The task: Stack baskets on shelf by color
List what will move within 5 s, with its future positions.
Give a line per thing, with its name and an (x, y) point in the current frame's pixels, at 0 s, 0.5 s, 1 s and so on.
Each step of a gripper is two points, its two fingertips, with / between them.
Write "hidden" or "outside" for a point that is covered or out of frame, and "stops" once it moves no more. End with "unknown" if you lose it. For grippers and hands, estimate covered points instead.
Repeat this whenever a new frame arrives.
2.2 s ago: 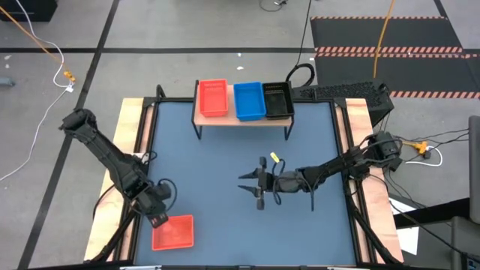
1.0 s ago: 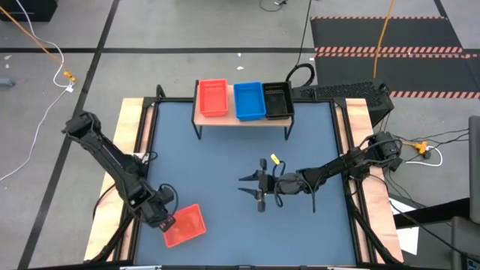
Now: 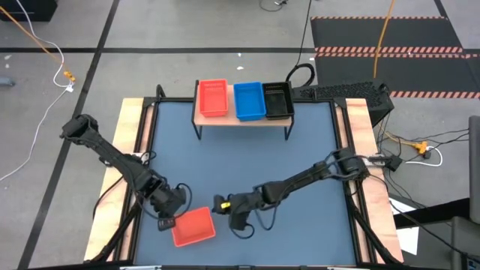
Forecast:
red plastic basket: (193, 227) (196, 220) (195, 219) (199, 218) (206, 215) (214, 193) (217, 123) (220, 86) (215, 83) (211, 79) (209, 86)
robot's left gripper: (172, 218)/(172, 218) (175, 212)/(175, 212) (174, 211)/(174, 211) (178, 209)/(178, 209) (187, 199)/(187, 201) (181, 186)/(182, 192) (180, 165)/(182, 172) (188, 157)/(191, 163) (189, 150)/(192, 156) (185, 144)/(189, 148) (185, 144)/(189, 148)
robot's right gripper: (216, 214)/(211, 212) (214, 206)/(211, 206) (216, 203)/(213, 204) (215, 205)/(210, 207) (219, 210)/(218, 210) (223, 210)/(223, 210) (220, 143)/(220, 143) (218, 107)/(218, 107) (219, 104)/(219, 104) (214, 101)/(214, 101) (212, 107)/(212, 107)

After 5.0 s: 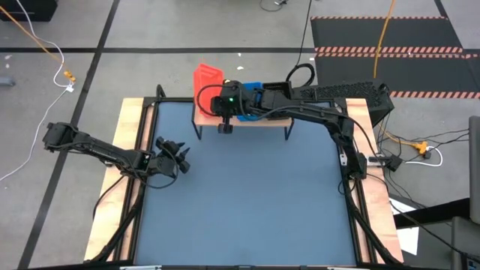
red plastic basket: (209, 86) (215, 86) (214, 96) stops
robot's left gripper: (185, 144)/(189, 148) (187, 144)/(192, 149) (188, 146)/(192, 150) (190, 147)/(194, 152) (190, 144)/(192, 147) (188, 144)/(188, 144) (184, 135)/(184, 136) (184, 139)/(184, 140) (184, 141)/(184, 141) (184, 151)/(184, 151) (186, 153)/(186, 153)
robot's right gripper: (212, 107)/(212, 107) (218, 106)/(218, 105) (218, 107)/(218, 103) (217, 109)/(218, 101) (245, 134)/(246, 127) (284, 143)/(284, 141) (294, 142)/(294, 142) (296, 155)/(296, 155) (301, 157)/(301, 157) (304, 155)/(304, 155) (306, 159)/(306, 159)

